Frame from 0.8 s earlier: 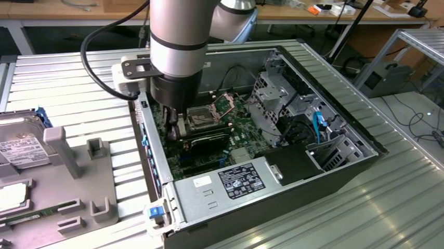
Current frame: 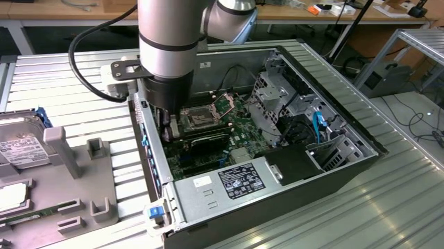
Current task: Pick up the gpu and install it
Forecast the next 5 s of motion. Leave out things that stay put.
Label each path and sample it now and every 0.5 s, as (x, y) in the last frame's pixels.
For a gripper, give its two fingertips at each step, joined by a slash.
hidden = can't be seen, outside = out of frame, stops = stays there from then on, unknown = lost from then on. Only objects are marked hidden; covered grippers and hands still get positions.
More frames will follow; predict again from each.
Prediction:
gripper: (164, 142)/(164, 142) (162, 142)/(162, 142) (167, 141)/(167, 141) (180, 140)/(180, 140) (185, 140)/(185, 140) (189, 139)/(189, 139) stops

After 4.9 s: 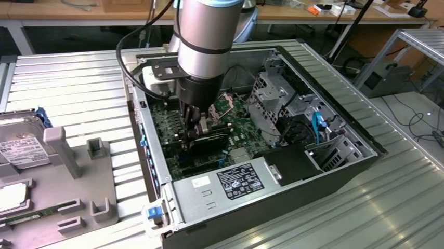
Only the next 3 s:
gripper: (189, 138)/(189, 138) (193, 137)/(193, 137) (200, 136)/(200, 136) (202, 137)/(202, 137) (201, 139)/(201, 139) (201, 138)/(201, 138) (203, 130)/(203, 130)

